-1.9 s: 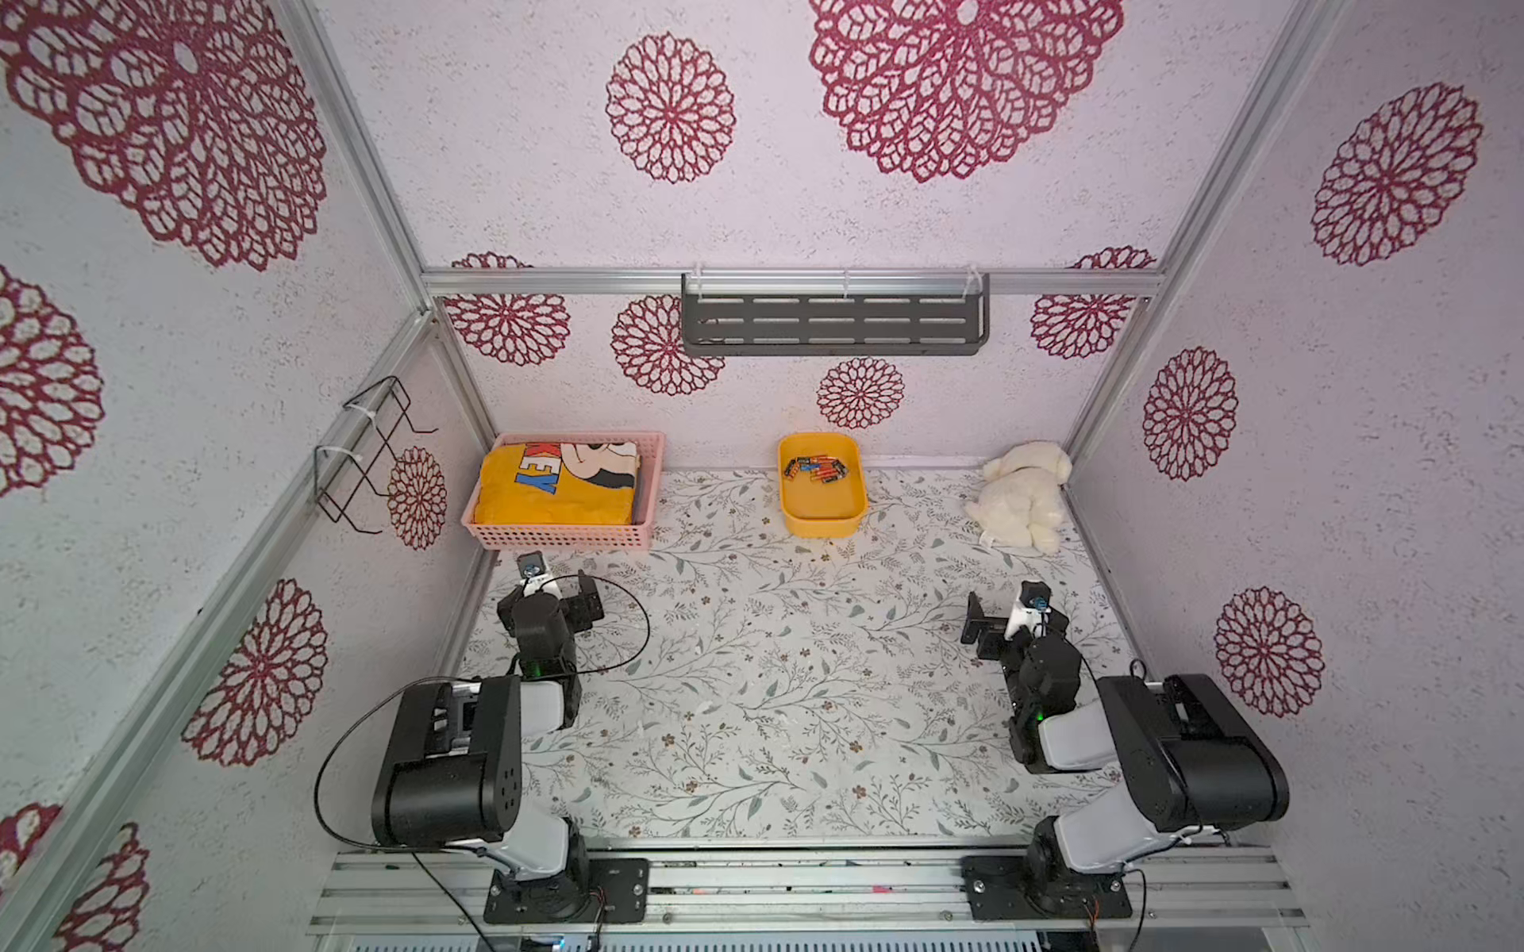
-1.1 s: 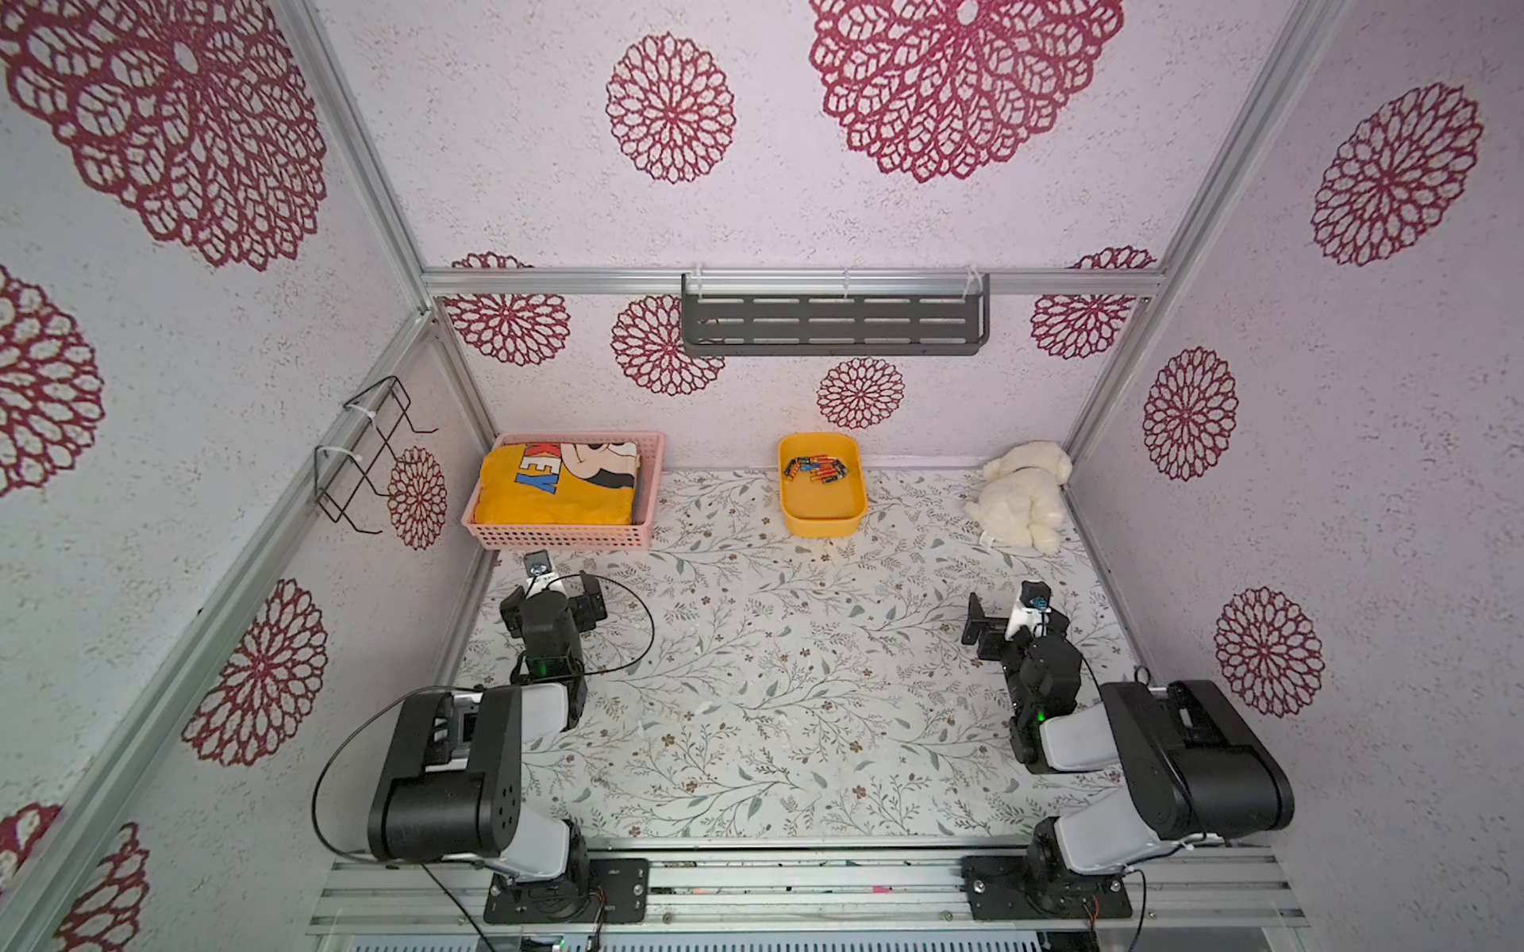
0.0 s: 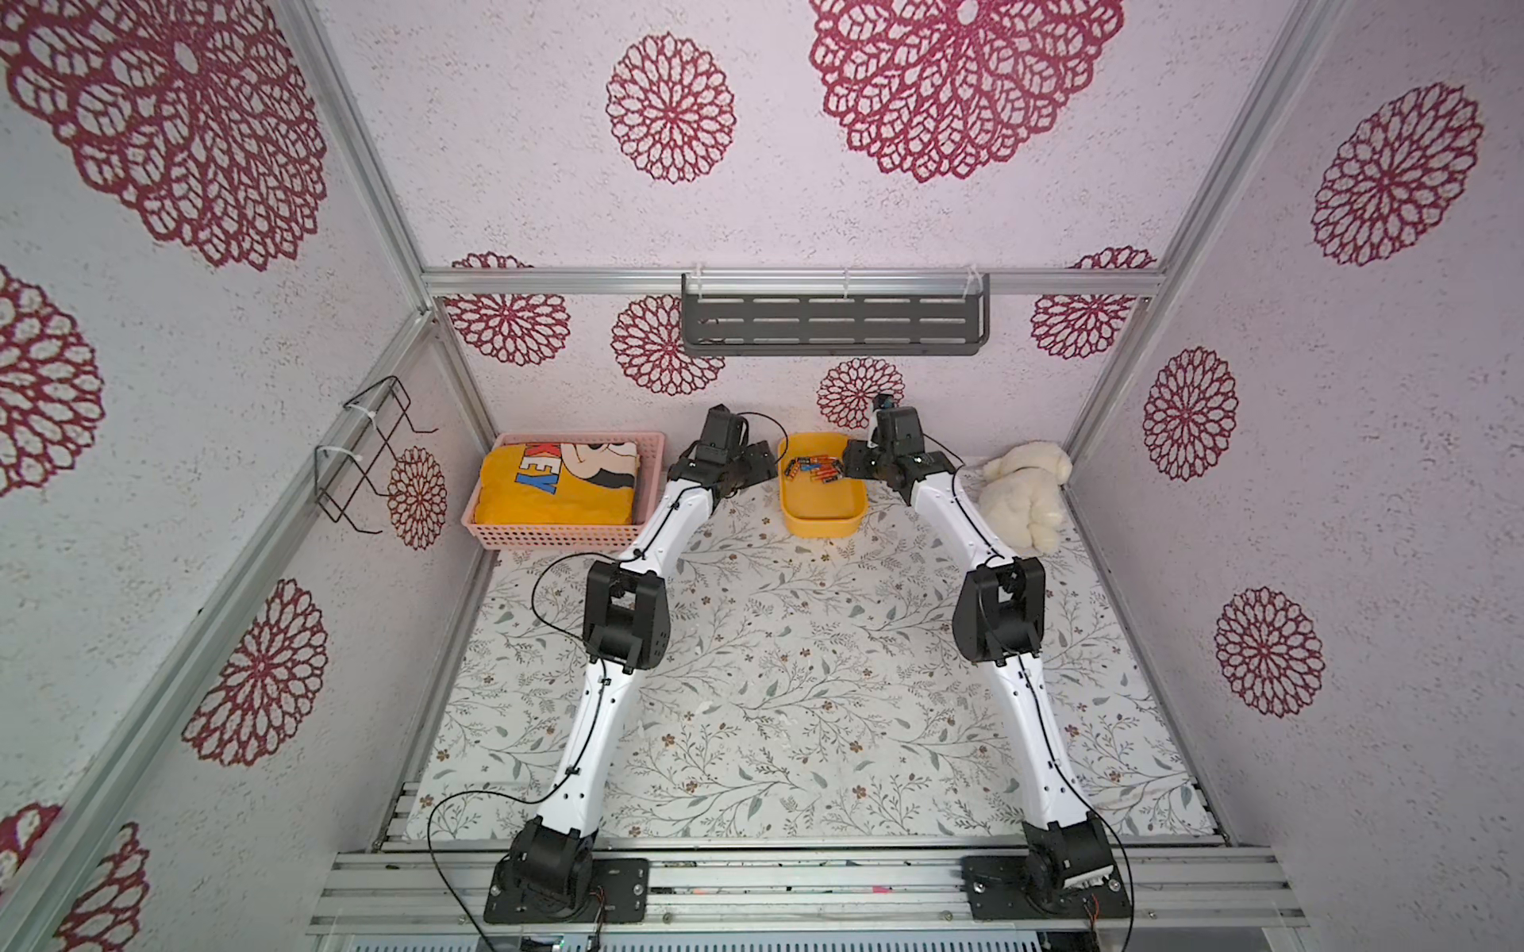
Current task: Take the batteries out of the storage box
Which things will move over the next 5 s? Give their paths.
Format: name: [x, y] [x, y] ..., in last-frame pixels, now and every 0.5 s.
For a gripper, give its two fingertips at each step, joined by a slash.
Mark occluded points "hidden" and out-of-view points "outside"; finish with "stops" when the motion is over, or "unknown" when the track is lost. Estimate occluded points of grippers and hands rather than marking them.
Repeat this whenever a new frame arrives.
yellow storage box: [822, 483] [822, 483] [826, 487] [825, 494] [817, 506] [818, 547] [820, 591] [812, 617] [800, 621] stops
orange battery: [791, 471] hidden hidden hidden [783, 500] [788, 532] hidden hidden hidden hidden hidden
black battery: [805, 459] [805, 459] [808, 466] [809, 474] [803, 485] [804, 520] [804, 561] [798, 585] hidden hidden hidden
black battery: [791, 464] [791, 464] hidden hidden [786, 493] [791, 524] hidden hidden hidden hidden hidden
blue battery: [812, 469] [812, 469] [817, 473] [817, 481] [810, 494] [811, 530] [811, 572] [803, 595] [793, 597] stops
red-orange battery: [826, 474] [826, 474] [829, 478] [832, 488] [827, 502] [828, 539] [829, 580] [820, 605] [809, 607] stops
robot's left gripper: [743, 472]/[777, 459] [770, 484]/[797, 475] [775, 490]/[793, 485] [785, 490]/[789, 488] [778, 500]/[778, 500] [774, 544]/[775, 544] [779, 590]/[780, 590] [757, 621]/[757, 621] [747, 627]/[748, 626] [739, 636]/[746, 635] [732, 633]/[747, 632]
robot's right gripper: [845, 452]/[872, 454] [849, 469]/[859, 470] [845, 490]/[847, 490] [836, 493]/[846, 494] [850, 467]/[873, 470] [864, 538]/[889, 543] [849, 591]/[871, 594] [845, 627]/[850, 627] [835, 636]/[842, 637] stops

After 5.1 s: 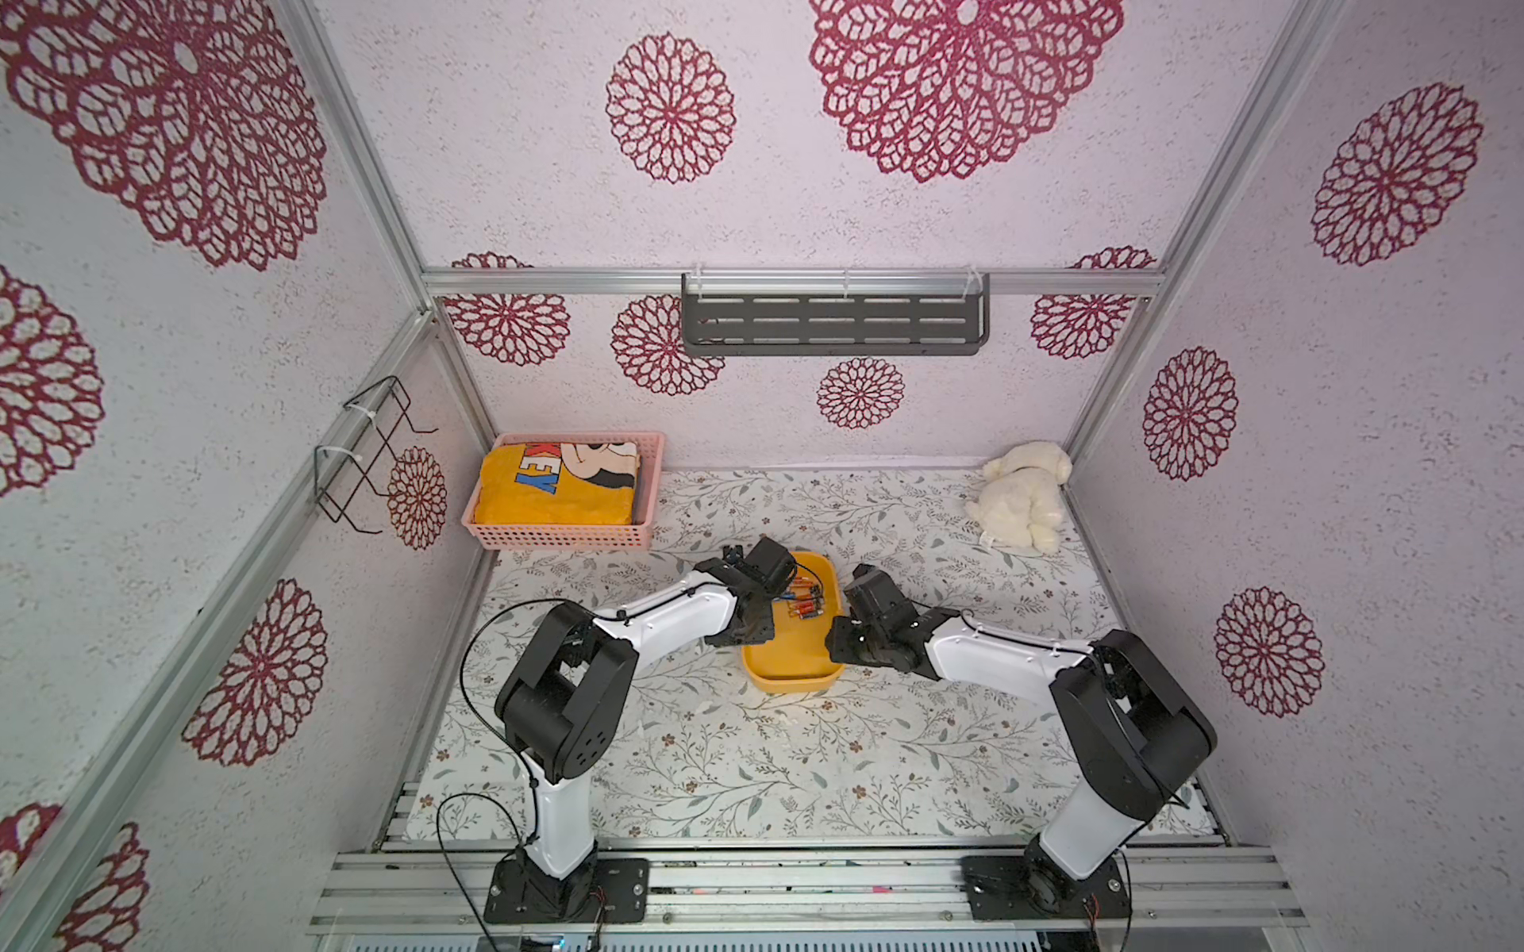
orange battery: hidden hidden [755, 600] [755, 600] [756, 600] [762, 602] [764, 602] hidden [705, 609] stops
robot's left gripper: [729, 632]/[748, 630] [739, 563]/[763, 562] [769, 572]/[787, 574] [760, 580]/[775, 582] [762, 590]/[775, 592] [767, 594]/[772, 594] [770, 592]/[775, 593] [744, 557]/[750, 557] [703, 602]/[709, 602] [707, 601]/[716, 600] [701, 584]/[720, 582]
robot's right gripper: [827, 642]/[846, 644] [848, 585]/[871, 584] [873, 591]/[890, 588] [885, 590]/[903, 587] [889, 588]/[910, 585] [894, 593]/[916, 591] [896, 589]/[920, 587] [878, 592]/[902, 586] [835, 590]/[858, 580] [839, 594]/[864, 585] [819, 563]/[840, 555]

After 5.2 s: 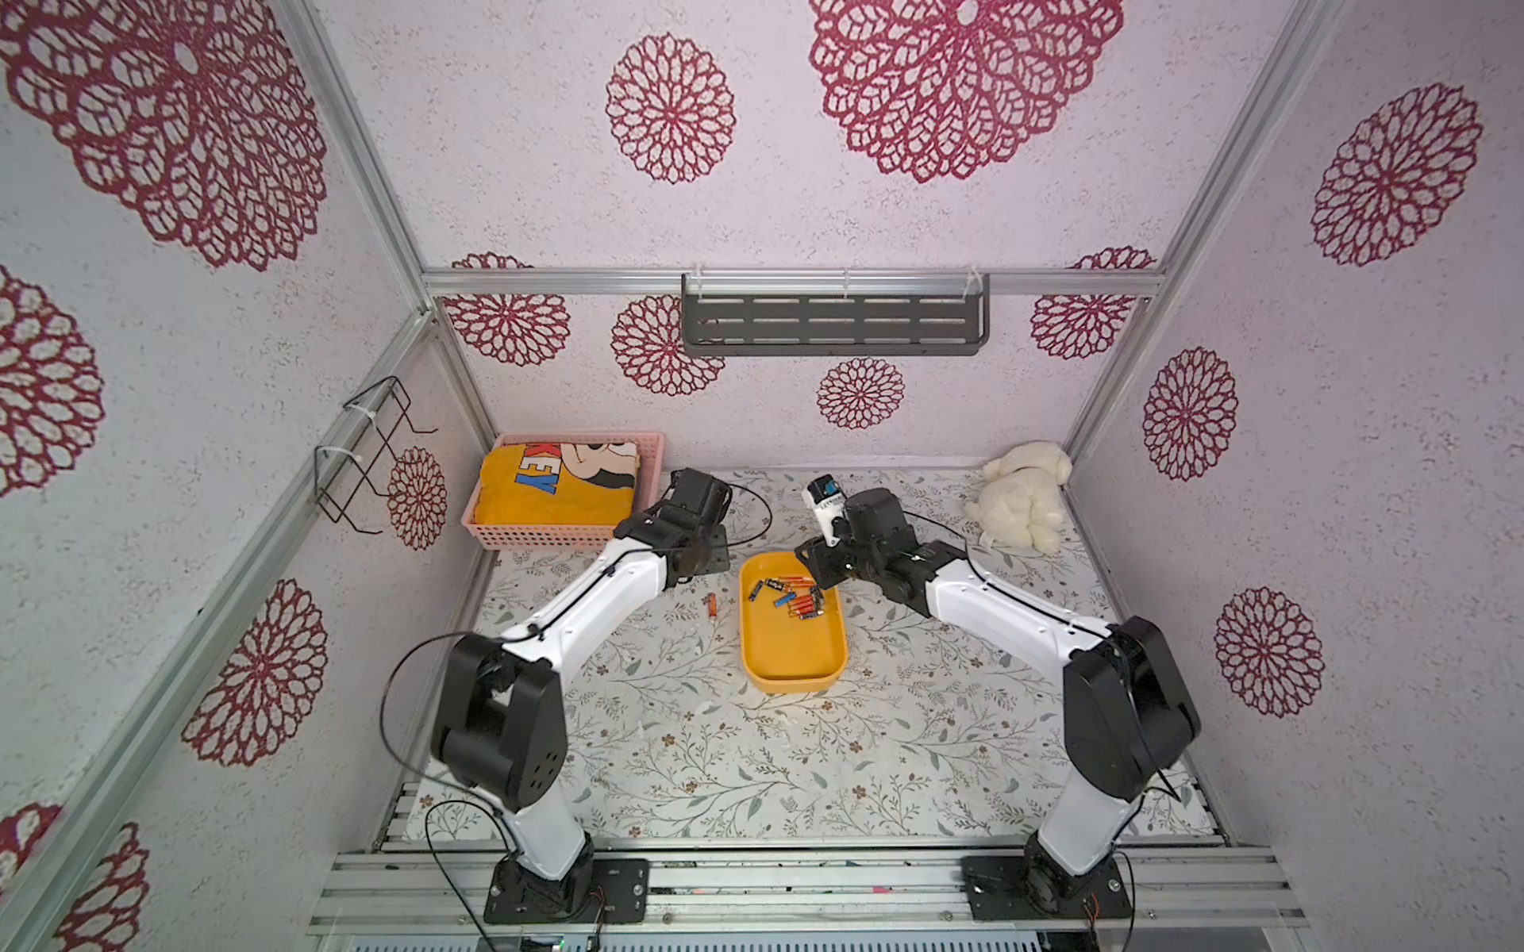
robot's left gripper: [690, 556]/[713, 553] [682, 608]/[711, 606] [692, 602]/[722, 600] [692, 598]/[721, 594] [693, 601]/[724, 597] [696, 597]/[727, 593] [691, 598]/[722, 594] [713, 563]/[745, 560] [718, 569]/[749, 566] [716, 573]/[747, 571] [754, 552]/[783, 555]
robot's right gripper: [796, 553]/[812, 545] [769, 574]/[782, 565] [766, 581]/[778, 572] [767, 581]/[779, 573] [770, 586]/[780, 578] [774, 593]/[781, 588] [774, 585]/[781, 581] [843, 555]/[852, 554] [864, 606]/[873, 606] [860, 610]/[868, 609] [858, 592]/[879, 592]

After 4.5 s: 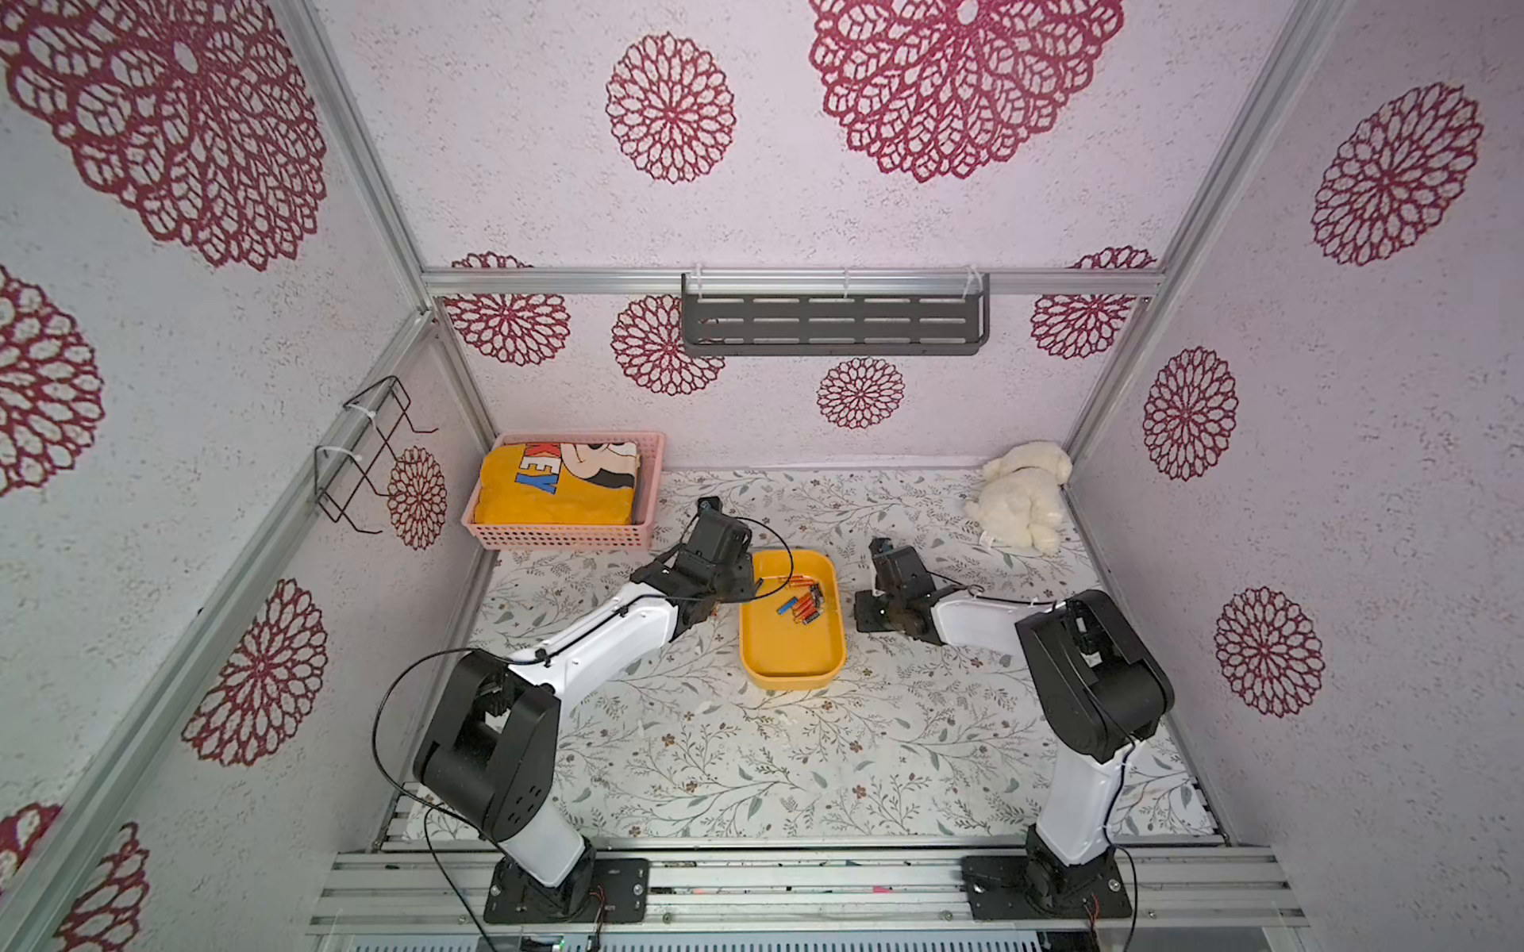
robot's left gripper: [716, 573]/[747, 571] [754, 552]/[784, 555] [760, 578]/[784, 583] [755, 589]/[778, 595] [757, 590]/[775, 595] [758, 577]/[776, 581] [754, 581]/[772, 586] [757, 581]/[771, 584] [765, 591]/[780, 592] [762, 598]/[774, 600] [766, 598]/[768, 598]
robot's right gripper: [860, 610]/[868, 609] [858, 592]/[879, 592] [890, 581]/[916, 582] [892, 574]/[918, 575] [900, 576]/[927, 577] [901, 575]/[928, 576] [908, 572]/[936, 573] [928, 577]/[957, 579] stops

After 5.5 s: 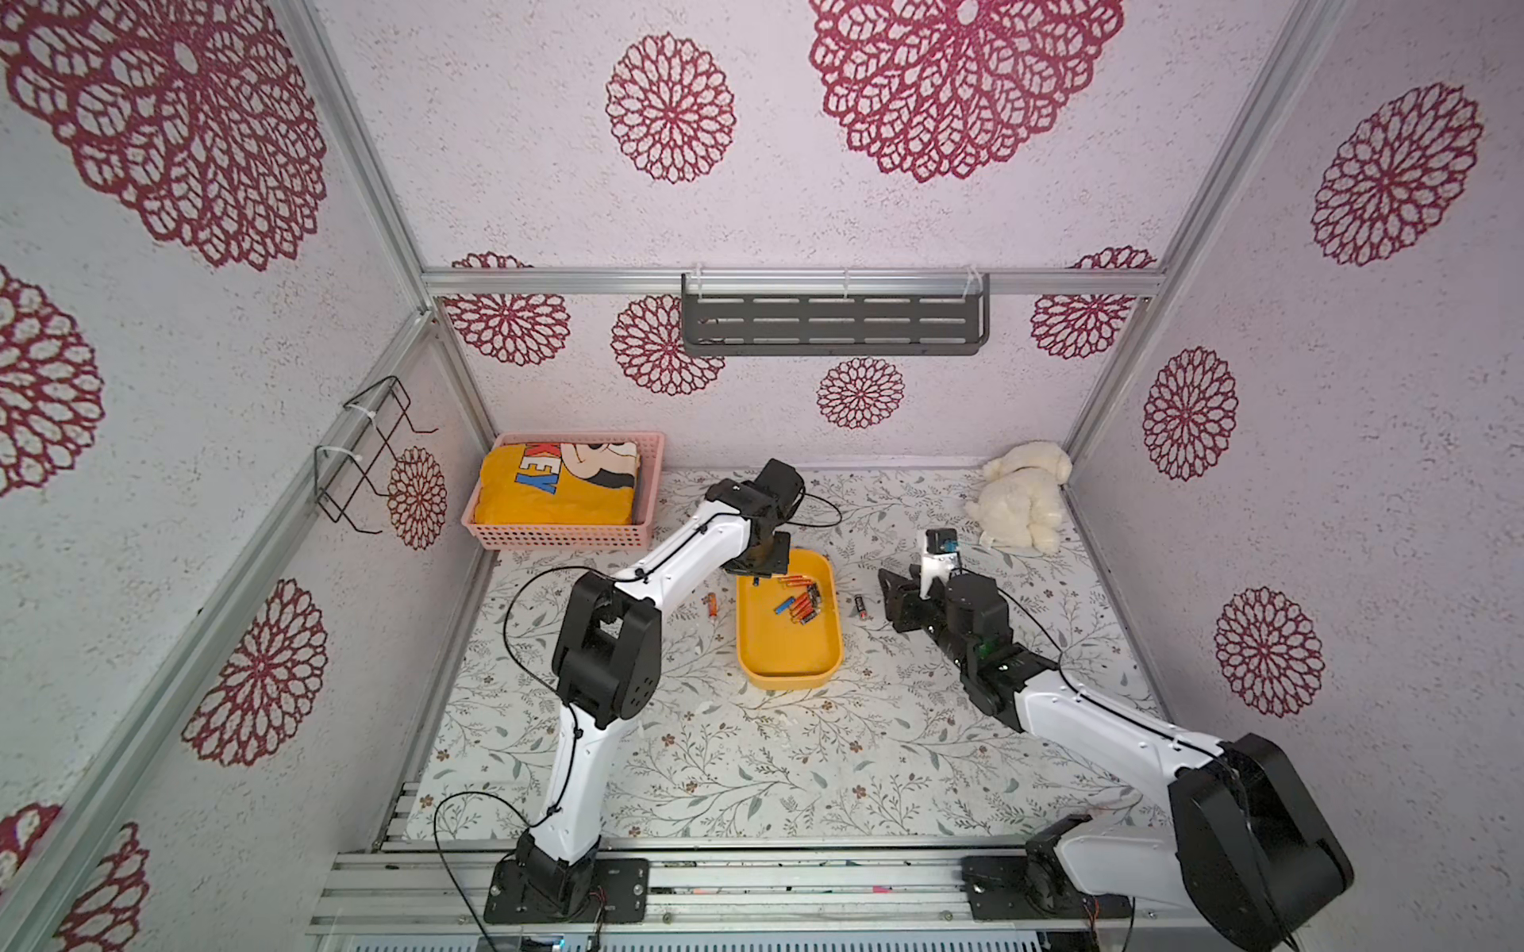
black battery: [757, 578] [676, 597] stops
robot's left gripper: [756, 568]/[759, 568] [679, 588]/[681, 588] [681, 597]/[683, 597] [676, 596]/[691, 595] [668, 571]/[687, 570] [665, 588]/[684, 587] stops
robot's right gripper: [878, 574]/[909, 569] [797, 572]/[822, 562] [797, 598]/[821, 589] [786, 593]/[805, 585] [774, 602]/[796, 595] [769, 607]/[794, 601] [768, 604]/[792, 599] [760, 597]/[783, 594] [760, 593]/[785, 590] [760, 595]/[782, 580] [762, 594]/[776, 571]

